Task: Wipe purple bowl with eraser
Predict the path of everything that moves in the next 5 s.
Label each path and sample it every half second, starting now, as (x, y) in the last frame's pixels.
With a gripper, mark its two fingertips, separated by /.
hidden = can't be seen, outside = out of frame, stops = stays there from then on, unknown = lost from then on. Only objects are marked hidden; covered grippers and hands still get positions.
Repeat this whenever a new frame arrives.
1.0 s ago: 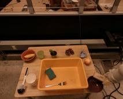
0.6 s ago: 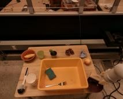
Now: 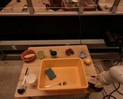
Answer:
wooden eraser: (94, 82) (94, 84) (99, 86) (100, 83) (98, 80) (94, 80) (91, 81) (93, 81) (98, 80) (99, 78) (93, 78)
purple bowl: (95, 84) (95, 84) (95, 84) (95, 84) (95, 84) (94, 82) (92, 82) stops
robot's right gripper: (96, 81)/(96, 80) (98, 85)/(98, 84) (104, 87)/(104, 86) (107, 84)/(107, 83) (104, 81)/(104, 80) (98, 80)/(98, 79) (94, 82)/(94, 81) (97, 81)/(97, 80) (103, 81)/(103, 80) (103, 79)/(104, 78) (98, 78)/(98, 77)

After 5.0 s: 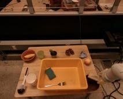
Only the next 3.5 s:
wooden eraser: (93, 78) (92, 79) (93, 82) (97, 83) (99, 81) (95, 79) (91, 79) (92, 81)
robot's right gripper: (98, 78)/(98, 77) (96, 80)/(96, 79) (97, 83)/(97, 82) (103, 84)/(103, 83) (105, 82)/(105, 81) (101, 79)/(101, 78) (96, 78)/(96, 77) (96, 81)/(96, 80)

